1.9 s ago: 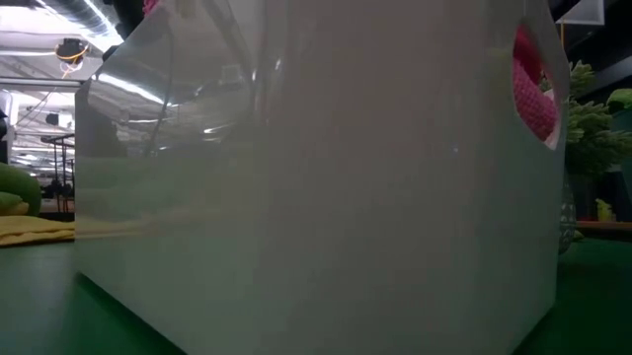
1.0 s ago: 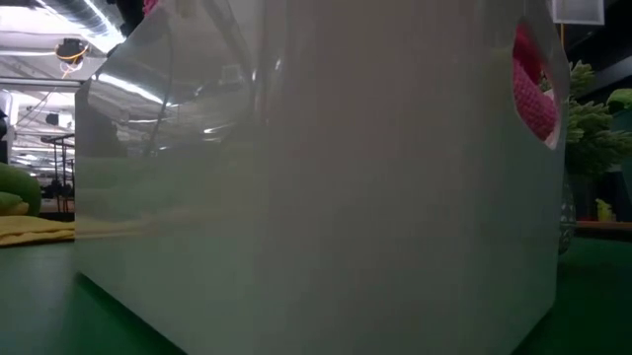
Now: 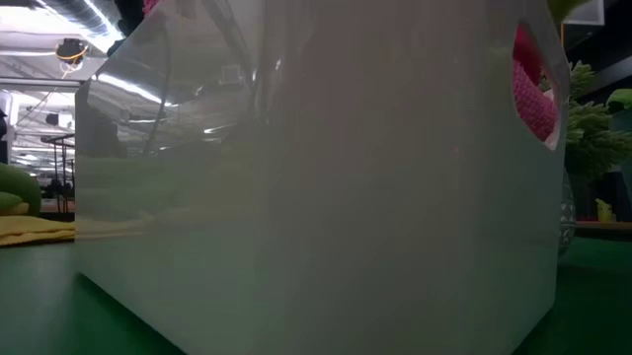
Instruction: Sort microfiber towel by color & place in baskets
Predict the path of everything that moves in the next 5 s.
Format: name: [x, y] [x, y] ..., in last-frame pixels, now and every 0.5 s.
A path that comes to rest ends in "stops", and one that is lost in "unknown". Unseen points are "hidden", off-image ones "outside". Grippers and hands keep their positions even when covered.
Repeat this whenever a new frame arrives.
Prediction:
teal basket: [626, 150] [626, 150] [626, 150] [626, 150] hidden hidden [616, 174] [620, 169] [621, 166] stops

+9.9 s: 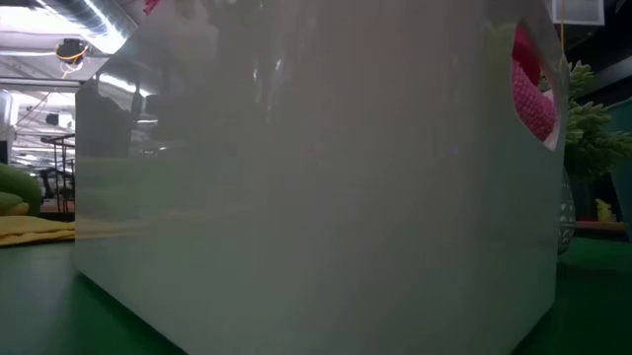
yellow microfiber towel: hidden [19, 135] [49, 51] [93, 33] [128, 17] [129, 16] [137, 23] hidden hidden hidden hidden

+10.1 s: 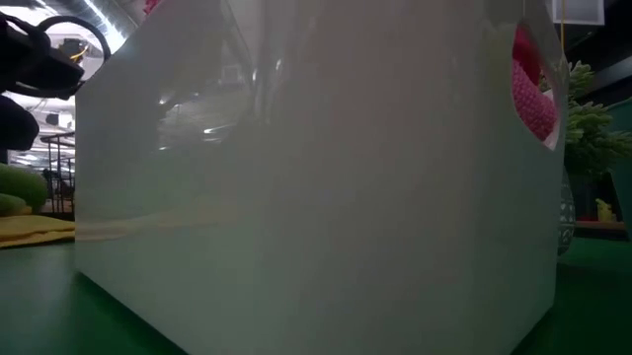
green microfiber towel: [19, 189] [29, 174] [39, 125] [52, 82] [72, 59] [88, 54] [104, 49] [121, 40] hidden hidden hidden

